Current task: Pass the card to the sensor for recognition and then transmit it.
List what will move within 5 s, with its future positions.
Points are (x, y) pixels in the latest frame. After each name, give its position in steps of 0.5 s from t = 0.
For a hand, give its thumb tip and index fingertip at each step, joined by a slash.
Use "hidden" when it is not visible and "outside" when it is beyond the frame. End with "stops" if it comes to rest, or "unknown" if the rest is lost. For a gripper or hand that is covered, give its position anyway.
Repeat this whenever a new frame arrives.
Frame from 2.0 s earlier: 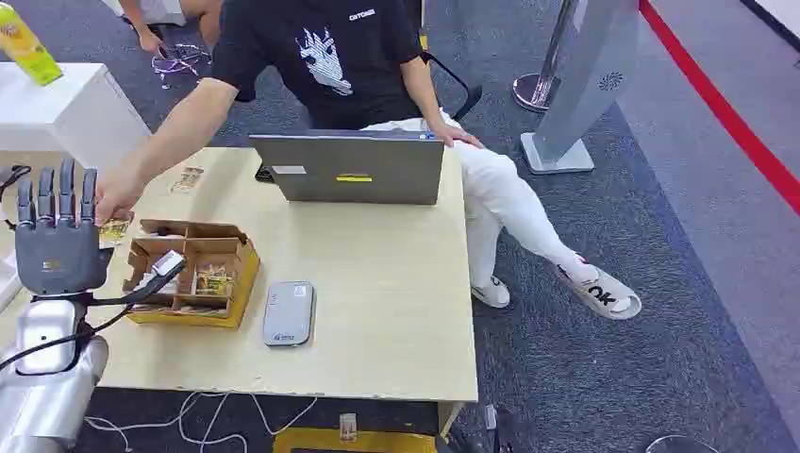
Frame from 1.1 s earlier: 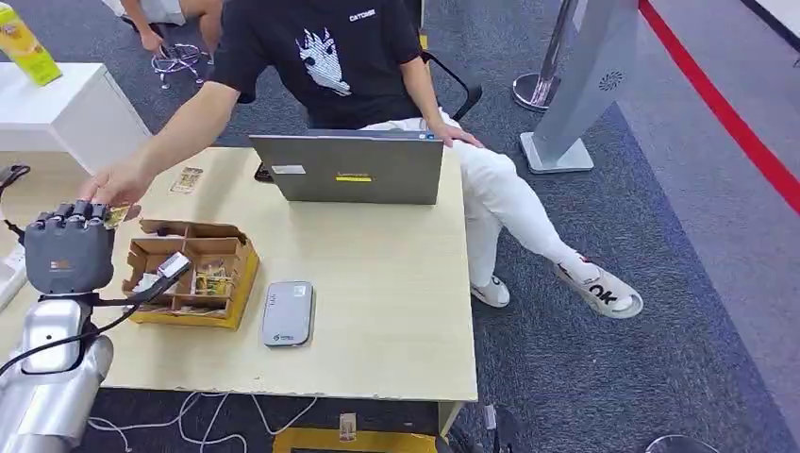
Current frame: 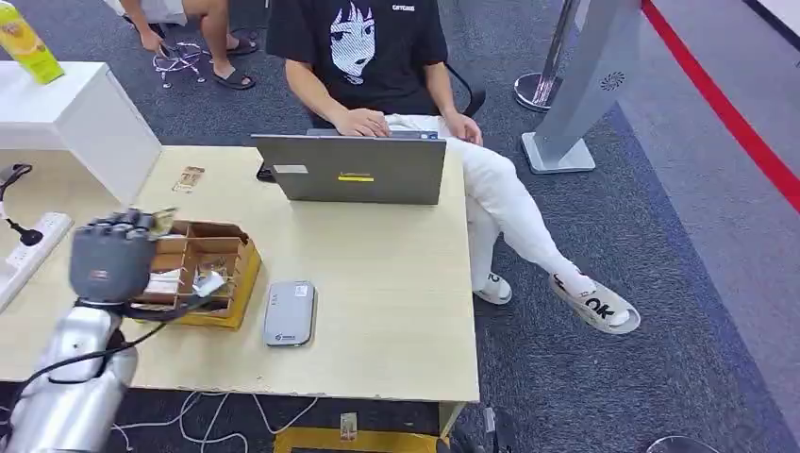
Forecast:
yellow printed card: (156, 224) (286, 248) (288, 248) (286, 274) (284, 300) (282, 322) (284, 324) (278, 324) (268, 304) (215, 225) (183, 209)
grey robot hand: (146, 233)/(148, 219) (271, 257)/(278, 247) (272, 257)/(279, 247) (273, 282)/(278, 271) (273, 308)/(278, 295) (274, 330)/(279, 315) (274, 332)/(278, 317) (270, 331)/(273, 314) (260, 312)/(262, 295) (208, 237)/(206, 221) (175, 224)/(173, 205)
human hand on the left: (380, 118)/(385, 134) (379, 119)/(384, 134) (379, 119)/(385, 134) (380, 118)/(386, 134) (381, 118)/(387, 134) (381, 118)/(388, 134) (381, 118)/(386, 134) (380, 118)/(386, 134) (379, 114)/(386, 129) (331, 119)/(337, 128) (177, 196)/(163, 201)
human hand on the right: (460, 136)/(475, 145) (465, 130)/(478, 138) (469, 119)/(481, 123) (470, 111)/(483, 115) (471, 104)/(485, 107) (471, 98)/(486, 101) (471, 100)/(488, 105) stops

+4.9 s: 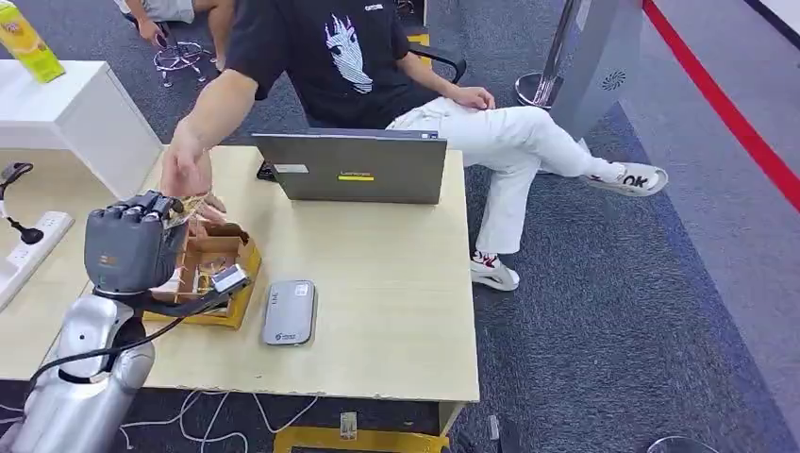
yellow printed card: (185, 209) (177, 204) (174, 191) (196, 128) (377, 111) (381, 116) (380, 112) (383, 118) stops
grey robot hand: (176, 224)/(175, 205) (172, 221)/(167, 201) (170, 213)/(164, 194) (177, 215)/(167, 176) (188, 226)/(164, 161) (197, 244)/(175, 179) (239, 333)/(224, 265) (238, 353)/(236, 291) (227, 355)/(233, 297) (215, 349)/(219, 291) (203, 341)/(203, 282)
human hand on the left: (179, 195)/(169, 205) (173, 192)/(150, 192) (167, 180)/(148, 186) (197, 121)/(188, 136) (371, 113)/(376, 133) stops
human hand on the right: (469, 104)/(486, 109) (471, 107)/(489, 112) (474, 115)/(490, 120) (471, 125)/(484, 132) (457, 131)/(470, 138) stops

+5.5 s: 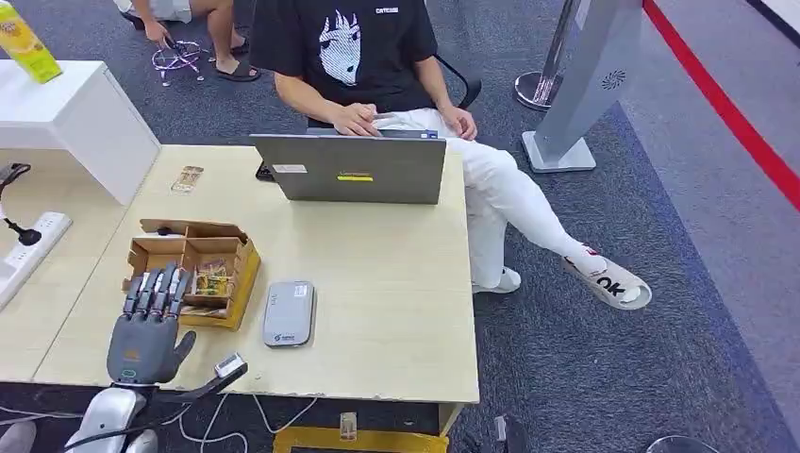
yellow printed card: (379, 118) (379, 116) (380, 115) (380, 115) (380, 114) (258, 126) (196, 171) (188, 181) stops
yellow printed card: (198, 309) (198, 309) (198, 309) (198, 309) (198, 309) (198, 307) (197, 305) (164, 254) (143, 237) (146, 244) (163, 205)
grey robot hand: (191, 333)/(186, 273) (186, 330)/(181, 271) (181, 327)/(175, 269) (185, 324)/(180, 269) (189, 322)/(184, 269) (181, 318)/(183, 295) (176, 313)/(179, 297) (145, 272)/(146, 255) (124, 255)/(122, 239) (124, 255)/(122, 239) (137, 260)/(104, 226)
human hand on the left: (372, 114)/(378, 134) (373, 114)/(379, 134) (374, 114)/(381, 134) (374, 114)/(381, 134) (374, 114)/(381, 134) (255, 119)/(249, 131) (213, 141)/(182, 155) (194, 149)/(168, 180) (170, 174)/(152, 216) (175, 200)/(149, 238) (176, 179)/(156, 201)
human hand on the right: (455, 131)/(468, 139) (455, 131)/(468, 139) (455, 131)/(468, 139) (455, 131)/(468, 139) (455, 131)/(468, 139) (455, 131)/(468, 139) (455, 131)/(468, 139) (457, 131)/(470, 138) (464, 126)/(476, 131) (469, 119)/(481, 124) (460, 126)/(473, 133)

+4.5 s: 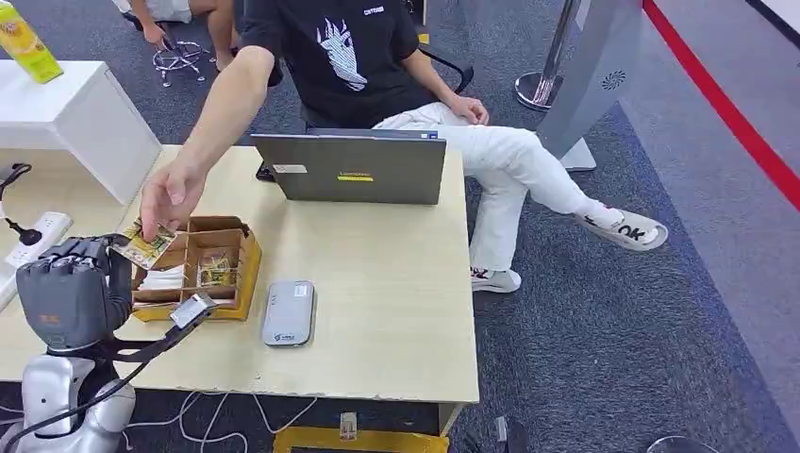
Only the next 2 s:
yellow printed card: (146, 244) (163, 205) (180, 165) (178, 189) (192, 188)
grey robot hand: (124, 255)/(122, 239) (137, 260)/(104, 226) (150, 264)/(86, 213) outside outside
human hand on the left: (175, 200)/(149, 238) (176, 179)/(156, 201) (176, 158)/(164, 164) (196, 176)/(177, 191) (339, 116)/(339, 123)
human hand on the right: (469, 119)/(481, 124) (460, 126)/(473, 133) (451, 134)/(464, 141) stops

